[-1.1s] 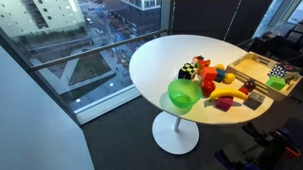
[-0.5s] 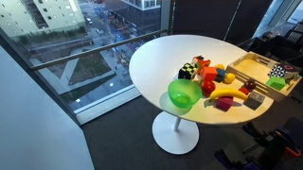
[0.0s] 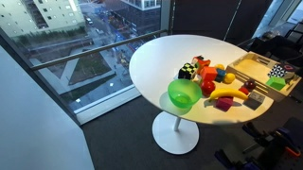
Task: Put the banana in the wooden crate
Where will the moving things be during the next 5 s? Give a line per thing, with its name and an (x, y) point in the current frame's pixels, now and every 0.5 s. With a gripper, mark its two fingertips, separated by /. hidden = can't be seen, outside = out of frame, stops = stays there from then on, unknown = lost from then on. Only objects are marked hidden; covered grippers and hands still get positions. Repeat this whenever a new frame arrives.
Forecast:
yellow banana: (229, 94) (229, 94) (229, 94) (229, 94) (229, 94) (229, 94) (229, 94) (229, 93) (229, 93) (229, 91) (230, 87)
gripper: (301, 65)/(299, 77) (285, 67)/(278, 78) (266, 71)/(258, 82) (251, 73)/(246, 86) (240, 75)/(238, 88) (240, 76)/(239, 89) (237, 80)/(237, 93) (231, 81)/(232, 94) (228, 84)/(229, 97) (227, 88)/(228, 99) (226, 91)/(227, 97)

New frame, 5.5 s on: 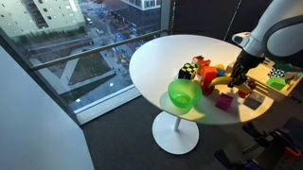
yellow banana: (231, 83) (243, 73) (258, 66) (275, 68) (284, 70) (284, 73) (277, 79) (271, 85) stops
gripper: (229, 82)/(229, 88) (243, 72)/(242, 78) (260, 66)/(257, 71) (277, 67)/(273, 71) (289, 69)/(283, 74) (289, 73)/(282, 77) (289, 71)/(277, 78) (283, 70)/(270, 78) (271, 69)/(261, 77) (268, 68)/(260, 77) (278, 64)/(271, 73)

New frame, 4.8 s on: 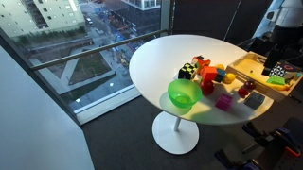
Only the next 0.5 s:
gripper: (273, 66)/(265, 75) (287, 58)/(281, 68)

